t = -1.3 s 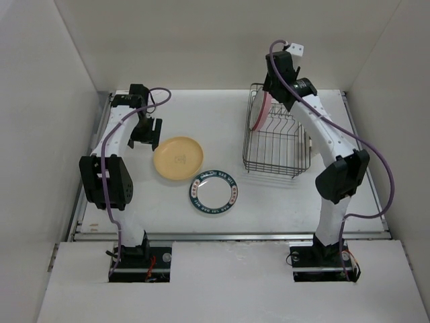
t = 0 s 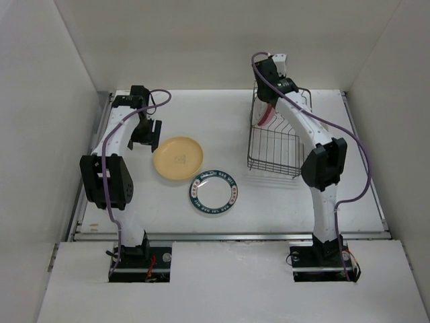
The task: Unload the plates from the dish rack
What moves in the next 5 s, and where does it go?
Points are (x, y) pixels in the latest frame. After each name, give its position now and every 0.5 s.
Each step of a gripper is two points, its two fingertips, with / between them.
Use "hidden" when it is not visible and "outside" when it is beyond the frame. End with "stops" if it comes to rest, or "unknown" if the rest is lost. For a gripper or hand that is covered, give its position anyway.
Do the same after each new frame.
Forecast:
pink plate: (267, 107) (264, 95) (261, 81) (219, 95) (191, 131) (178, 157) stops
white plate with thin dark rim: (261, 107) (259, 107) (257, 107) (255, 108) (255, 108) (255, 108) (255, 108) (255, 108) (260, 104) (266, 100) (244, 105)
robot's left gripper: (133, 148)/(152, 151) (133, 149)/(152, 151) (138, 148)/(157, 150) (147, 139)/(167, 141) (122, 140)/(145, 138) (121, 140)/(145, 139) (121, 142)/(145, 141) (121, 149)/(144, 149) stops
robot's right gripper: (280, 94)/(282, 95) (281, 86)/(283, 86) (297, 76)/(299, 76) (236, 85)/(238, 84) (189, 143)/(196, 142) (195, 136)/(211, 130) (254, 80)/(275, 83) (256, 99)/(263, 100) (266, 107)/(266, 107) (276, 91)/(276, 91) (270, 93)/(270, 93)

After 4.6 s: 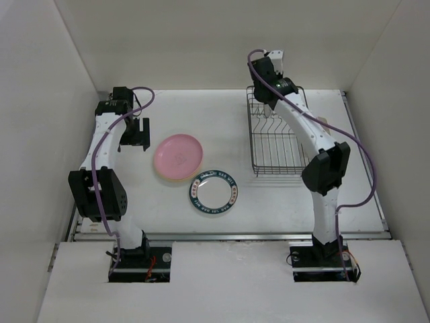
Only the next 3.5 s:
white plate with thin dark rim: (267, 100) (240, 106) (212, 179) (213, 184) (214, 188) stops
robot's left gripper: (121, 150)/(144, 149) (121, 151)/(144, 150) (120, 151)/(144, 150) (120, 151)/(143, 150) (120, 151)/(143, 150) (119, 151)/(142, 150) (92, 151)/(119, 148) (83, 152)/(110, 147)
robot's right gripper: (278, 92)/(278, 92) (254, 104)/(254, 104) (223, 168)/(223, 168) (219, 178)/(228, 171) (219, 173)/(230, 163) (221, 169)/(234, 160) (313, 108)/(338, 122) (325, 122)/(350, 137)

